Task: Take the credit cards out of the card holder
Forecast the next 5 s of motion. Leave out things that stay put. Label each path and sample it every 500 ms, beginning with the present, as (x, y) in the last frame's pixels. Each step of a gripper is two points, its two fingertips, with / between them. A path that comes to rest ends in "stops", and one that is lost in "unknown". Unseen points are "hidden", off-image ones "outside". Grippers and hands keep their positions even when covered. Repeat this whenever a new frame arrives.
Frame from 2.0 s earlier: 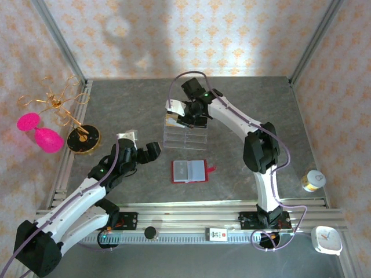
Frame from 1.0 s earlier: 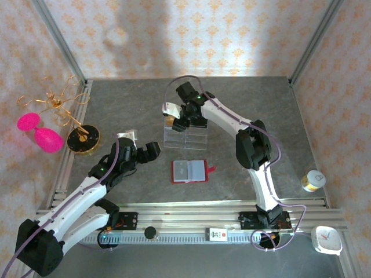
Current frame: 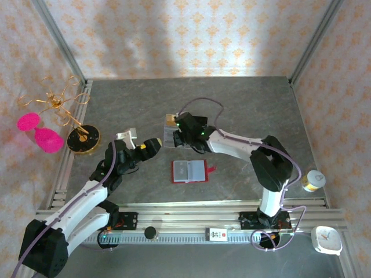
robot's left gripper: (147, 145)/(159, 140) (145, 144)/(158, 141) (147, 150)/(157, 147) (151, 155)/(160, 152) (159, 161)/(164, 160) (168, 166)/(168, 166) (184, 166)/(185, 166) (183, 161)/(185, 160) (171, 167)/(171, 167) (173, 162)/(174, 162) (172, 170)/(172, 170)
robot's right gripper: (178, 136)/(178, 136) (172, 121)/(172, 121) (175, 142)/(183, 140) (177, 171)/(185, 167) (180, 168)/(180, 168) (178, 166)/(178, 166) (188, 155)/(197, 154) (193, 160)/(196, 160) (193, 166)/(193, 165) (187, 165)/(191, 165) (184, 168)/(186, 167)

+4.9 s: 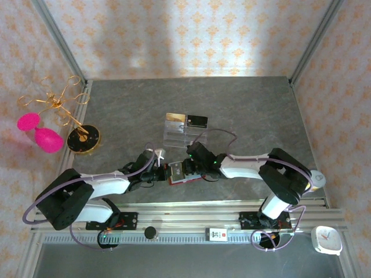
black VIP credit card: (178, 171) (179, 170) (185, 170) (187, 170) (185, 158) (182, 145) (179, 133) (172, 130) (174, 130) stops
robot's left gripper: (172, 171)/(172, 171) (173, 169)/(173, 169) (173, 169)/(173, 169) (178, 170)/(178, 170) (180, 169)/(180, 169) (179, 169)/(181, 169) (158, 154)/(170, 151) (145, 152)/(160, 149) (142, 154)/(158, 150) stops
robot's right gripper: (184, 167)/(186, 167) (185, 168)/(185, 168) (192, 167)/(192, 167) (189, 168)/(193, 168) (190, 167)/(190, 167) (200, 154)/(200, 154) (183, 132)/(183, 132) (172, 128)/(172, 128) (173, 127)/(173, 127) (175, 129)/(175, 129) (174, 132)/(175, 128)

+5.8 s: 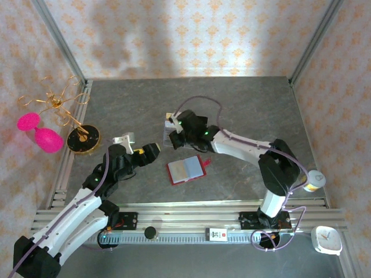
gold credit card: (180, 170) (180, 170) (180, 170) (180, 170) hidden hidden hidden (173, 173) stops
robot's left gripper: (142, 150)/(157, 145) (142, 151)/(156, 147) (142, 151)/(156, 148) (145, 155)/(158, 150) (148, 157)/(158, 153) (153, 159)/(159, 157) (166, 166)/(166, 166) (178, 169)/(178, 169) (179, 163)/(181, 163) (167, 167)/(167, 167) (166, 169)/(166, 169)
robot's right gripper: (172, 136)/(172, 136) (173, 137)/(173, 137) (172, 129)/(172, 129) (178, 146)/(186, 143) (175, 171)/(182, 166) (175, 170)/(176, 169) (175, 167)/(175, 167) (182, 160)/(190, 160) (188, 163)/(193, 162) (177, 168)/(179, 168) (179, 169)/(181, 169)

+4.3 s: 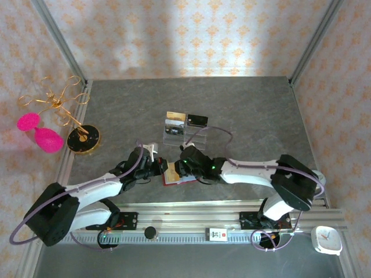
gold credit card: (173, 172) (173, 172) (174, 171) (176, 171) (179, 170) (181, 169) (185, 168) (188, 161) (185, 155) (181, 151) (175, 147)
robot's left gripper: (168, 163)/(168, 163) (166, 170)/(166, 170) (166, 171)/(166, 171) (167, 170)/(167, 170) (167, 169)/(167, 169) (176, 170)/(176, 170) (177, 170)/(177, 170) (177, 167)/(178, 167) (170, 157)/(175, 158) (163, 154)/(167, 156) (164, 147)/(165, 151)
robot's right gripper: (177, 165)/(180, 165) (179, 169)/(181, 169) (178, 169)/(180, 169) (179, 169)/(179, 169) (186, 167)/(186, 167) (186, 167)/(187, 167) (185, 168)/(185, 168) (193, 157)/(193, 157) (189, 159)/(189, 159) (188, 146)/(188, 146) (182, 142)/(182, 142)

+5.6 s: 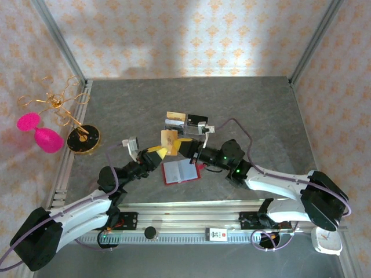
black VIP credit card: (174, 130) (174, 130) (174, 130) (174, 130) (175, 130) (181, 131) stops
gold credit card: (169, 142) (177, 124) (185, 105) (183, 118) (178, 124) (178, 122) (177, 109) (182, 112) stops
robot's left gripper: (166, 147)/(166, 149) (170, 133)/(170, 133) (180, 100)/(180, 100) (181, 124)/(181, 124) (173, 129)/(173, 129) (175, 129)/(175, 130) (172, 111)/(172, 111) (177, 114)/(177, 114) (174, 118)/(174, 118) (175, 113)/(175, 113) (176, 114)/(176, 114)
robot's right gripper: (175, 142)/(175, 142) (194, 133)/(196, 133) (205, 142)/(206, 142) (204, 141)/(212, 142) (203, 137)/(209, 138) (211, 133)/(218, 135) (213, 137)/(220, 138) (214, 139)/(220, 141) (214, 134)/(220, 135) stops

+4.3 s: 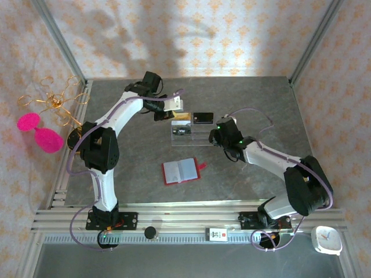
robot's left gripper: (175, 115)/(175, 115) (176, 114)/(176, 114) (177, 112)/(177, 112) (177, 107)/(178, 111) (155, 73)/(168, 83) (148, 118)/(154, 119) (148, 134)/(152, 134) (167, 161)/(167, 161) (178, 167)/(178, 167) (183, 162)/(183, 162) (168, 172)/(168, 172)
robot's right gripper: (213, 135)/(220, 136) (213, 135)/(220, 136) (213, 135)/(220, 136) (213, 135)/(220, 136) (189, 148)/(198, 147) (168, 166)/(177, 162) (172, 169)/(174, 168) (176, 168)/(176, 168) (180, 164)/(188, 163) (189, 164)/(194, 163) (175, 170)/(178, 169)

